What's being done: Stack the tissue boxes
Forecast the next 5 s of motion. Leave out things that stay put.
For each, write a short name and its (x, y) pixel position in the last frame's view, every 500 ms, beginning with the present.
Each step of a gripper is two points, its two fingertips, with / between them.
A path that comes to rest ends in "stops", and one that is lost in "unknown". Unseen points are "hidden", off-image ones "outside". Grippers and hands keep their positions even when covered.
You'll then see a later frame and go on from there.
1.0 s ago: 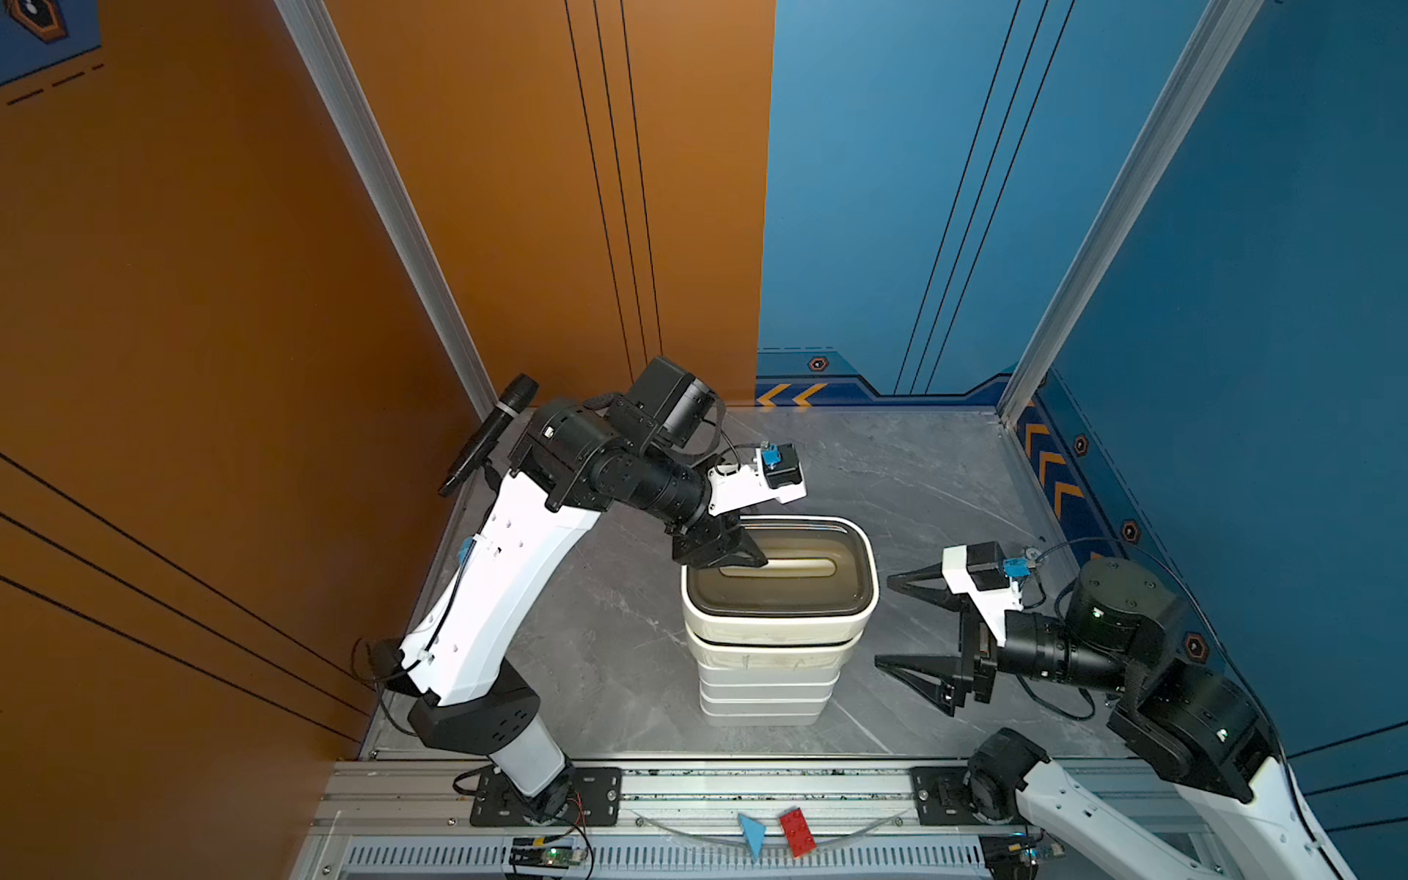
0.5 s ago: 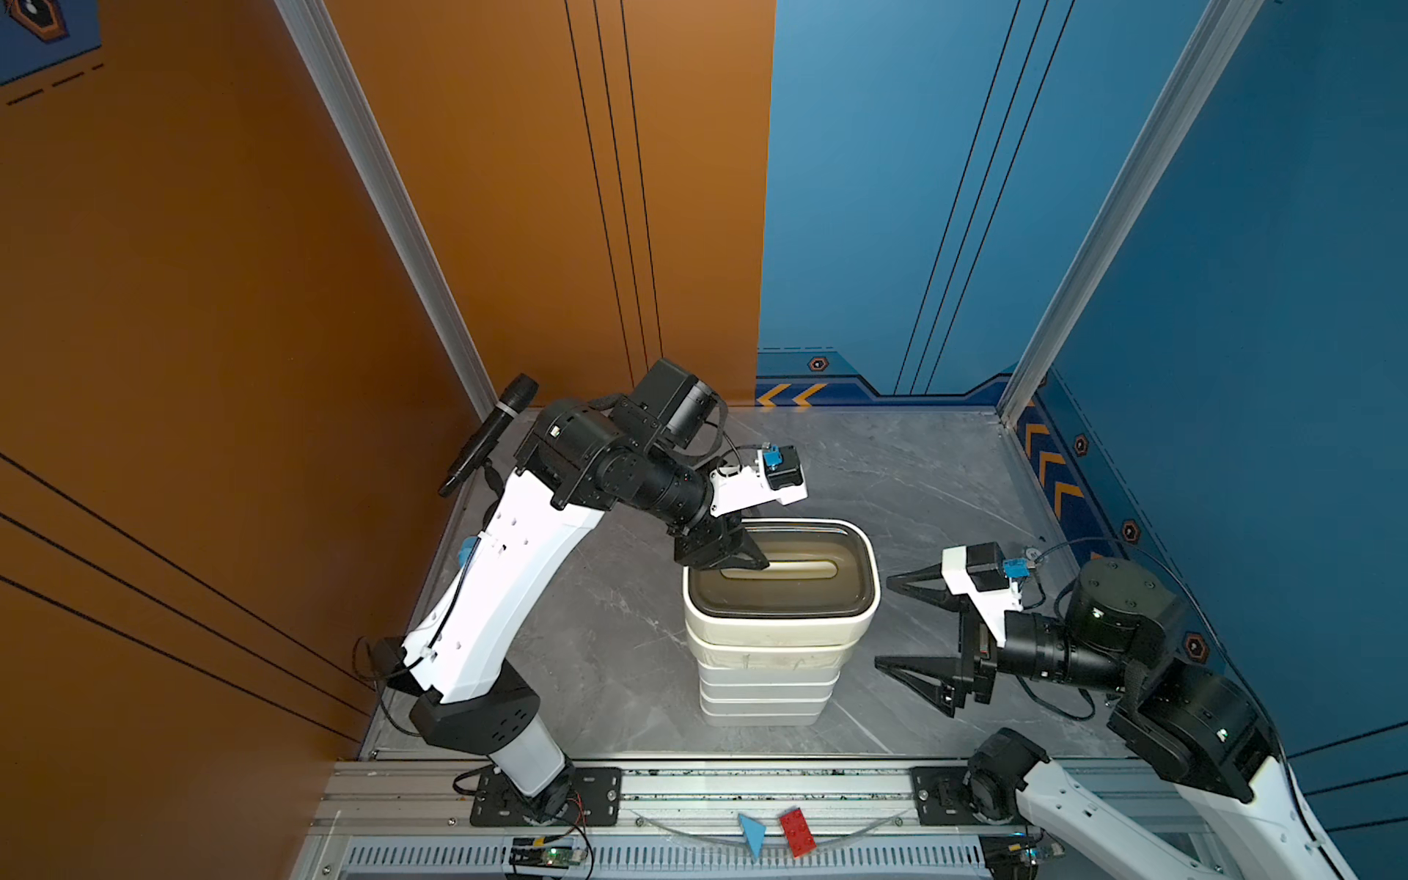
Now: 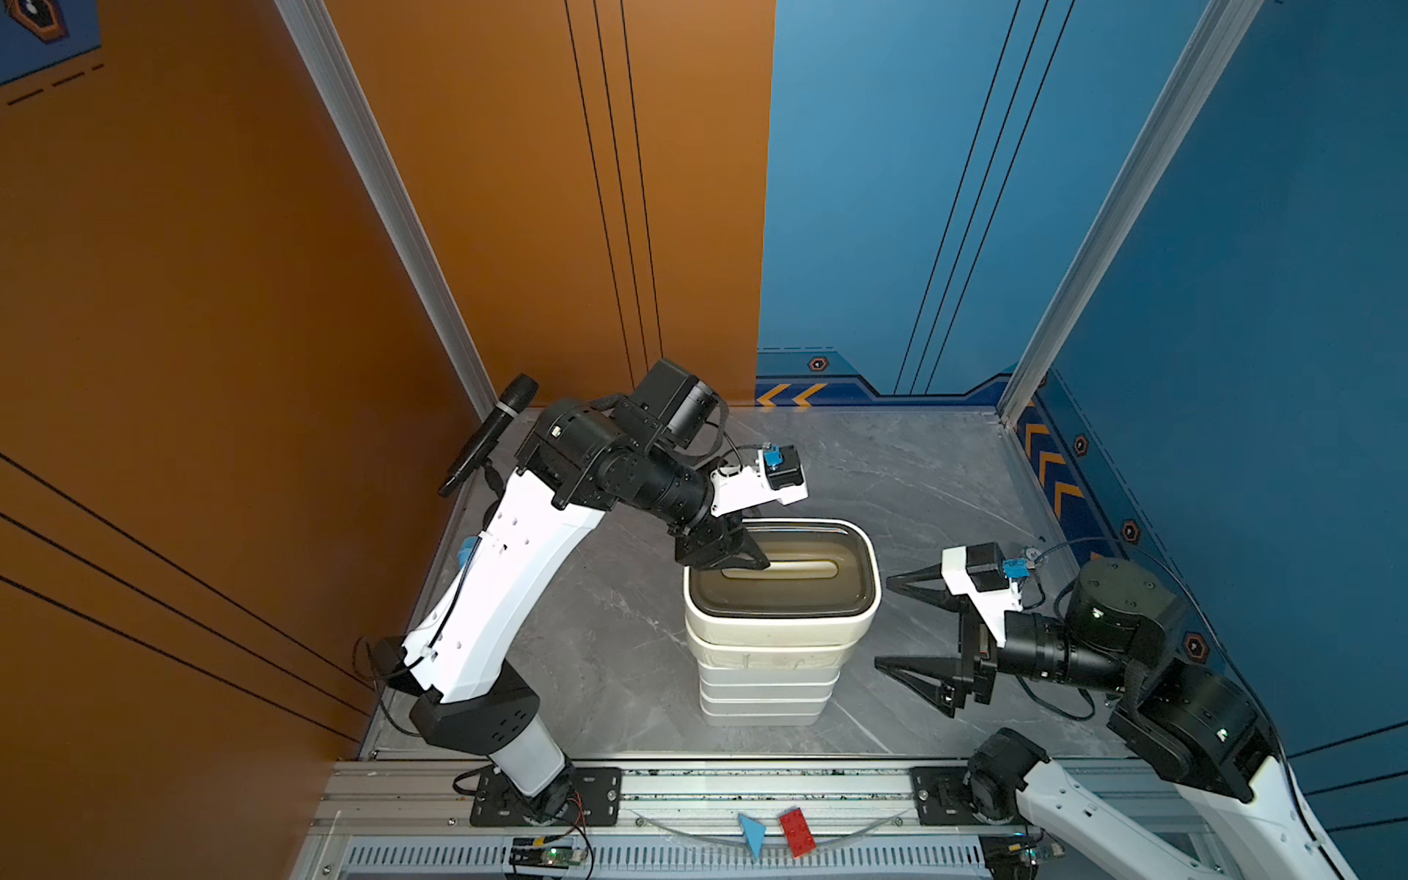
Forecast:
robot's left gripper: (761, 527)/(764, 565) (760, 526)/(763, 564) (759, 526)/(762, 563) (758, 523)/(762, 565) (757, 520)/(761, 566) (756, 517)/(760, 568) (756, 512)/(760, 567) (733, 499)/(741, 563) (694, 476)/(719, 557) (541, 444)/(609, 447) (535, 557)/(594, 548)
robot's right gripper: (874, 659)/(885, 584) (873, 661)/(883, 585) (871, 664)/(880, 588) (868, 665)/(876, 588) (863, 667)/(870, 590) (859, 667)/(866, 590) (858, 661)/(869, 585) (865, 651)/(880, 575) (867, 575)/(905, 512) (951, 455)/(1002, 472) (925, 541)/(979, 556)

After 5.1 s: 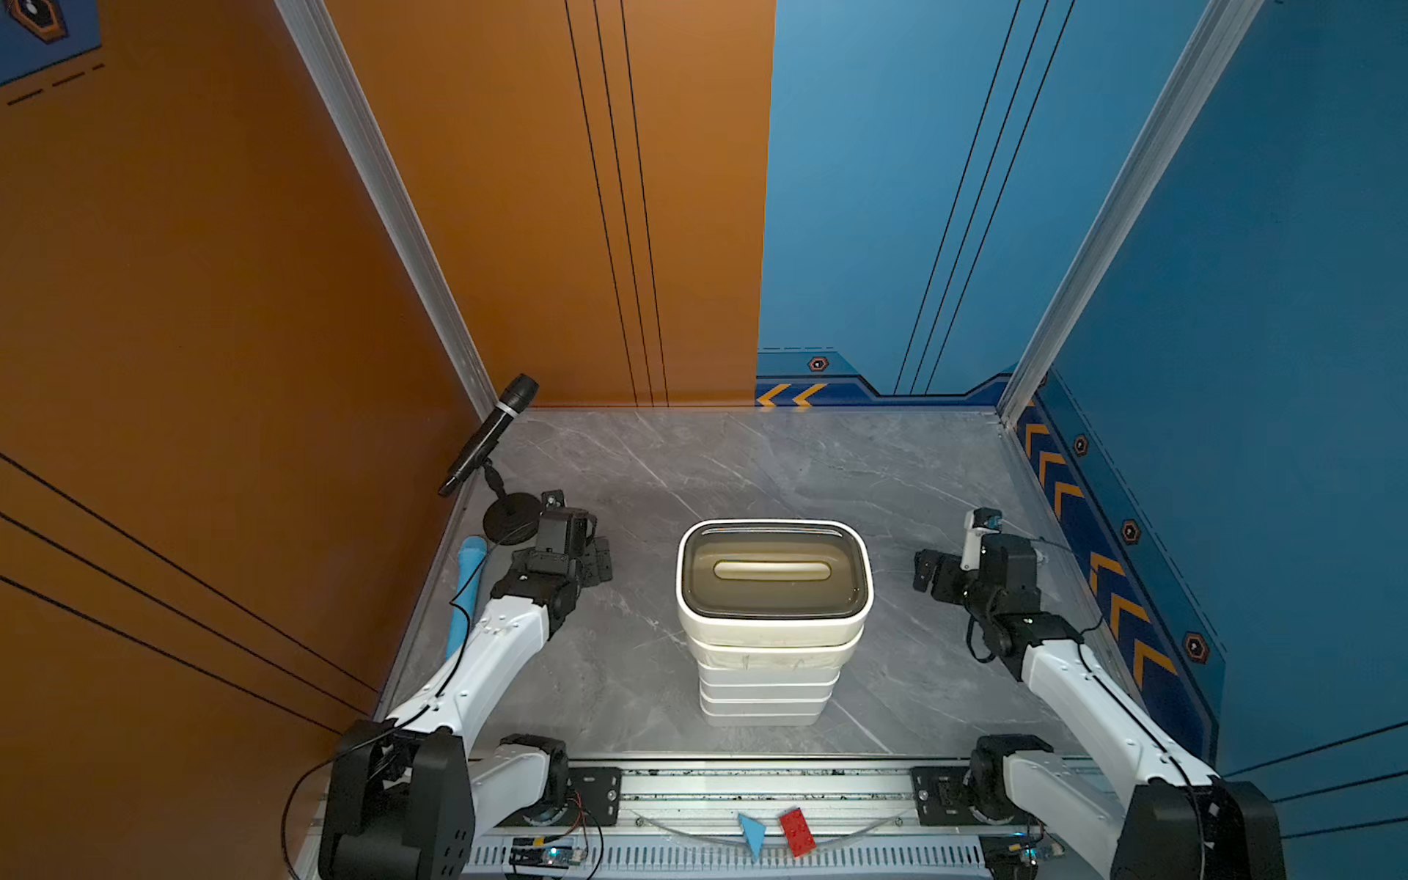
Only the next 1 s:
robot's left gripper: (536, 560)/(594, 550) (552, 538)/(606, 536) (552, 532)/(605, 530)
robot's right gripper: (918, 554)/(974, 566) (922, 532)/(977, 539) (907, 527)/(961, 531)

